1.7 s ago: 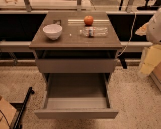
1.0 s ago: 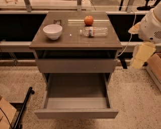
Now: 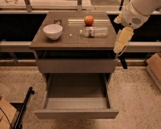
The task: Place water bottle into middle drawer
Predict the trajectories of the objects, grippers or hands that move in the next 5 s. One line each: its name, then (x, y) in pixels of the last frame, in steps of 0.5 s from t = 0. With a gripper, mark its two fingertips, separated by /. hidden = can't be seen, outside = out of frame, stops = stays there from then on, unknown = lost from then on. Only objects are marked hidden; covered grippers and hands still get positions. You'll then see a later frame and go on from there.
clear plastic water bottle: (94, 31) (94, 31) (94, 31) (94, 31) (94, 31) (94, 32) (93, 32) (92, 32) stops
robot gripper with yellow fingers: (116, 52)/(114, 21) (108, 50)/(109, 22) (102, 47)/(107, 20) (98, 42)/(106, 19) (96, 40)/(104, 20) (95, 39)/(101, 21) (95, 38)/(99, 24) (94, 36)/(97, 26) (93, 35)/(95, 28) (93, 34)/(95, 28) (95, 34)/(96, 27)

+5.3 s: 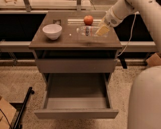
clear plastic water bottle: (93, 31) (94, 42) (98, 59) (95, 67) (93, 70) (88, 83) (87, 87) (85, 90) (84, 91) (83, 95) (82, 97)
robot gripper with yellow fingers: (97, 34)/(98, 26) (100, 44)/(99, 35) (103, 61)/(100, 51) (101, 69)/(98, 60) (98, 72)/(96, 63) (93, 86)/(91, 77) (91, 90)/(90, 82) (89, 93)/(89, 86) (88, 94)/(88, 87) (87, 98)/(87, 91) (86, 101)/(86, 93)

